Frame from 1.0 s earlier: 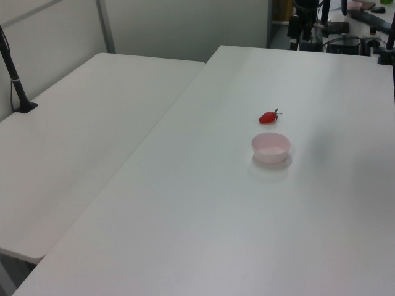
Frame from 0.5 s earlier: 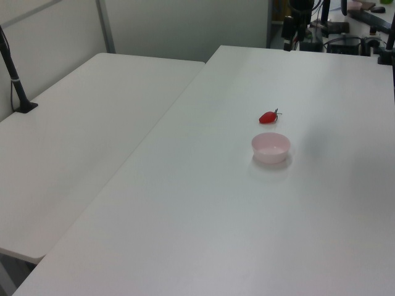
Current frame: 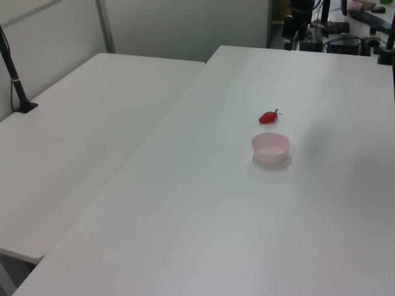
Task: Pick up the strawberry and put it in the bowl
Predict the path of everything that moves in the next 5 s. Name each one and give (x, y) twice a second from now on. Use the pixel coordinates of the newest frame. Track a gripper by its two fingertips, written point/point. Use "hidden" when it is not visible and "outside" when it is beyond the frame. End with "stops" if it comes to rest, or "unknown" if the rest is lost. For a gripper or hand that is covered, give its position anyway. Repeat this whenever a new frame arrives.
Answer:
gripper: (300, 41)/(288, 50) (299, 44)/(287, 54) (296, 50)/(287, 60) (280, 65)/(273, 76) (269, 86)/(264, 99) (271, 107)/(269, 121) (271, 116)/(271, 126) (271, 116)/(271, 126) (271, 116)/(270, 126) (270, 115)/(269, 123) (270, 115)/(269, 123)

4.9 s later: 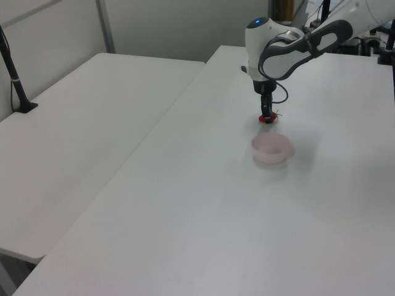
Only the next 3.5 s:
red strawberry: (268, 117) (267, 116) (267, 115) (261, 103) (259, 114) (266, 135) (269, 148) (269, 148)
gripper: (270, 115)/(269, 123) (269, 113)/(269, 120) (269, 113)/(268, 119) (263, 100)/(263, 107) (259, 109)/(259, 116) (268, 124)/(269, 135) (266, 109)/(264, 125) (283, 61)/(273, 73)

